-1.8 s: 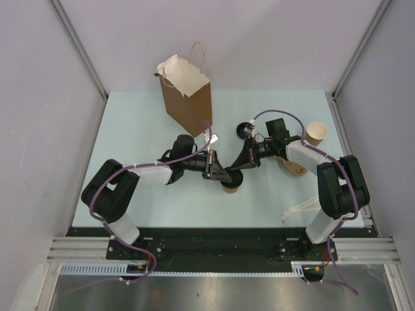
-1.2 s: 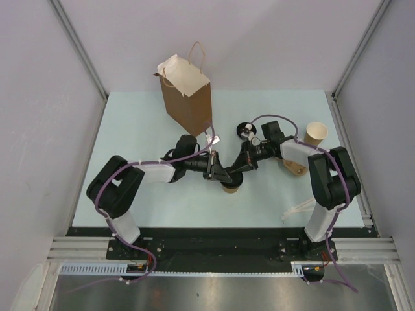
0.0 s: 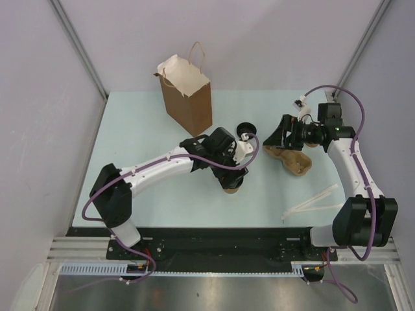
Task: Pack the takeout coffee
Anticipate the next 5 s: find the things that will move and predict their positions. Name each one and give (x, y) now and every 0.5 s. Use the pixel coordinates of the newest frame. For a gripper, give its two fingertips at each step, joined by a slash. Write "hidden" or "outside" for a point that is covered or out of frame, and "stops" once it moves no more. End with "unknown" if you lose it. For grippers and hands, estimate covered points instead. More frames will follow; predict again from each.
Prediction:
coffee cup with black lid: (231, 179) (231, 179) (231, 179) (217, 172) (169, 147) (139, 143) (125, 143) stops
robot's left gripper: (224, 166)/(235, 185) (227, 167)/(237, 185) (228, 168)/(237, 184) (223, 168)/(231, 183) (156, 137)/(169, 145) (117, 139)/(132, 142) (117, 138)/(133, 141) (115, 140)/(134, 143) (113, 127)/(133, 132) (182, 121)/(195, 139) (199, 138)/(212, 153)
robot's right gripper: (264, 143)/(276, 146) (264, 145)/(276, 147) (264, 145)/(277, 148) (265, 145)/(277, 148) (264, 144)/(276, 147) (260, 144)/(273, 147) (259, 144)/(272, 147) (259, 144)/(272, 147) (262, 144)/(275, 146) (291, 153)/(300, 151) (289, 164)/(297, 161)

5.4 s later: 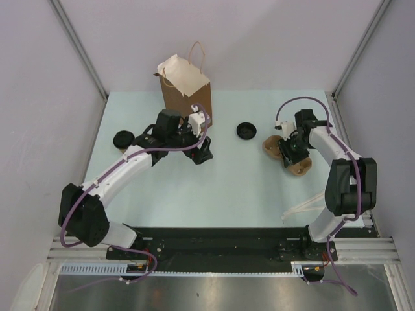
brown pulp cup carrier: (287, 155) (287, 155) (290, 155) (287, 155) (278, 163) (270, 170) (263, 173) (260, 174) (259, 174) (259, 172) (259, 170)
brown pulp cup carrier: (287, 157) (287, 157) (289, 156) (285, 157) (276, 165) (268, 171) (262, 174) (259, 174) stops
robot's left gripper: (200, 142)/(213, 156) (200, 143)/(213, 156) (200, 143)/(213, 157) (210, 149)/(220, 157) (246, 160)/(252, 162) (255, 168)/(261, 168) (257, 173)/(262, 173) (245, 173)/(248, 172) (231, 170)/(235, 169) stops
robot's right gripper: (286, 166)/(292, 163) (286, 167)/(291, 164) (288, 166)/(289, 165) (285, 157)/(285, 157) (277, 159)/(277, 159) (272, 175)/(272, 175) (271, 175)/(273, 175) (258, 181)/(262, 181) (248, 184)/(254, 183) (247, 181)/(252, 180) (251, 177)/(251, 177)

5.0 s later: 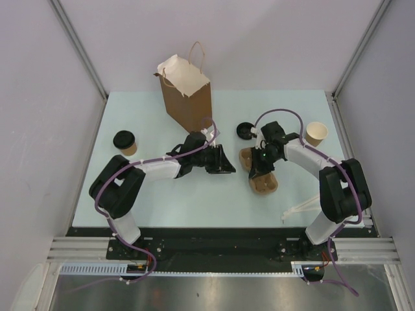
brown pulp cup carrier: (258, 172) (256, 170) (252, 168) (251, 168) (250, 168) (250, 169) (250, 169) (250, 169) (253, 169) (251, 168) (249, 169)
robot's left gripper: (231, 171)/(235, 170) (242, 175)/(247, 174) (244, 176)/(249, 175) (245, 175)/(250, 174) (246, 176)/(249, 175) (246, 178)/(250, 176) (245, 180)/(249, 178) (245, 178)/(250, 177) (241, 178)/(242, 177) (231, 179)/(234, 177) (244, 171)/(249, 170)
robot's right gripper: (251, 177)/(251, 177) (251, 172)/(251, 172) stops

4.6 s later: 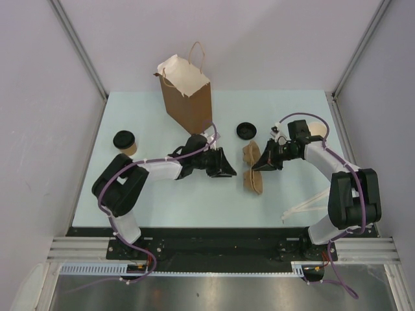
robot's left gripper: (232, 176)/(236, 174) (245, 172)/(250, 171) (246, 178)/(249, 178) (243, 177)/(243, 177) (241, 177)/(241, 177) (237, 175)/(242, 173) (242, 164)/(248, 163) (245, 166)/(250, 165) (247, 167)/(250, 166) stops

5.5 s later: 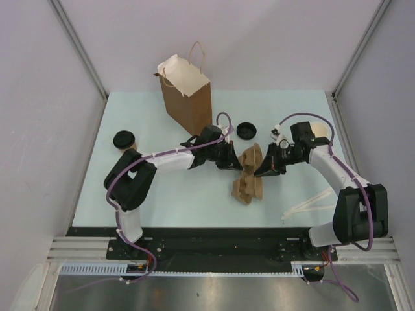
brown pulp cup carrier: (254, 171) (282, 162) (316, 165) (319, 168) (317, 169) (316, 169) (316, 169) (316, 169) (316, 169) (316, 169) (321, 170)
brown pulp cup carrier: (244, 177) (241, 178) (238, 180) (225, 185) (221, 186) (218, 189) (218, 189) (218, 189) (218, 189) (218, 194) (208, 183)
robot's left gripper: (242, 169)/(242, 169) (239, 169)/(239, 169) (236, 170)/(236, 170) (221, 175)/(221, 175) (214, 176)/(214, 176) (207, 183)/(210, 182) (208, 152)/(218, 159) (222, 155)/(223, 167) (220, 164)/(219, 172) (219, 172)/(219, 172) (201, 160)/(201, 160)
robot's right gripper: (255, 175)/(255, 175) (280, 168)/(280, 168) (313, 173)/(313, 173) (320, 177)/(320, 177) (313, 182)/(324, 174) (297, 176)/(312, 162) (279, 163)/(295, 153) (272, 157)/(288, 152) (271, 156)/(286, 153) (265, 137)/(280, 133) (220, 80)/(237, 71)

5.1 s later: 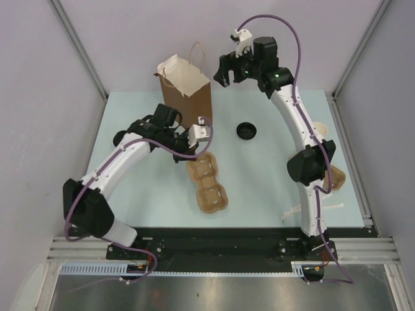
brown pulp cup carrier: (207, 182) (204, 180) (200, 169) (190, 139) (185, 124) (184, 123) (179, 128) (175, 133) (178, 125) (188, 110) (202, 123)
brown paper bag: (186, 97) (186, 97) (187, 99) (195, 116) (208, 151) (211, 173) (211, 173) (211, 173) (209, 164) (205, 148) (207, 135)
robot's left gripper: (197, 159)/(197, 159) (186, 160)/(186, 160) (181, 151)/(181, 151) (160, 124)/(160, 124) (153, 114)/(153, 114) (152, 113)/(152, 113) (151, 116)/(151, 116) (145, 120)/(145, 120) (142, 111)/(142, 111) (158, 86)/(158, 86) (181, 101)/(181, 101)
robot's right gripper: (215, 78)/(232, 69) (197, 80)/(211, 72) (204, 79)/(204, 79) (210, 88)/(210, 88) (227, 131)/(227, 131) (235, 124)/(252, 122) (219, 114)/(226, 101) (209, 135)/(211, 122) (211, 129)/(211, 129) (215, 113)/(215, 113) (218, 110)/(218, 110)

